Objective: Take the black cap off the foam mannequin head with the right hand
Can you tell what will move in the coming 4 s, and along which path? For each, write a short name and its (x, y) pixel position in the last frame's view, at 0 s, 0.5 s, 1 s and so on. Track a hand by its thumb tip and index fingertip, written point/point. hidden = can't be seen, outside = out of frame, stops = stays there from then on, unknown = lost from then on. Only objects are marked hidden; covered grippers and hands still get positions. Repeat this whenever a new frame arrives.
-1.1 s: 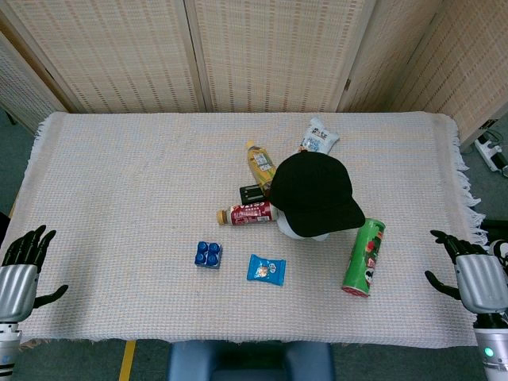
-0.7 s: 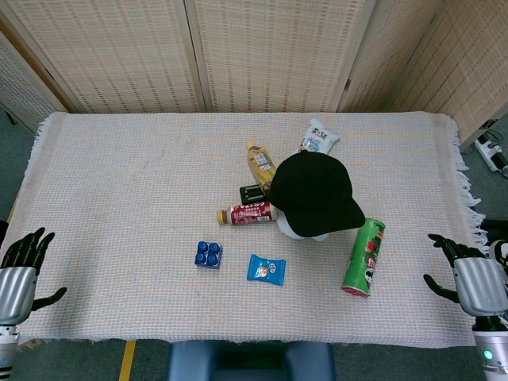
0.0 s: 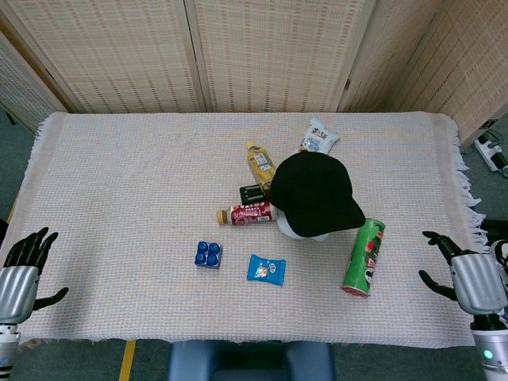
black baseball cap: (315, 194) (315, 194) (315, 194) (315, 192) (318, 180) (341, 155) (371, 160) (364, 182) (361, 187)
left robot hand: (67, 289)/(57, 233) (65, 290)/(54, 234) (61, 291)/(49, 235) (59, 293)/(47, 237) (60, 294)/(48, 238) (64, 293)/(53, 237) (68, 294)/(59, 238) (71, 296)/(63, 239) (70, 297)/(62, 240)
right robot hand: (420, 271)/(423, 233) (385, 249)/(386, 204) (343, 237)/(344, 201) (329, 225)/(329, 201) (331, 209)/(333, 189) (349, 181)/(351, 164) (373, 174)/(373, 157) (366, 194)/(364, 178) (362, 209)/(358, 190)

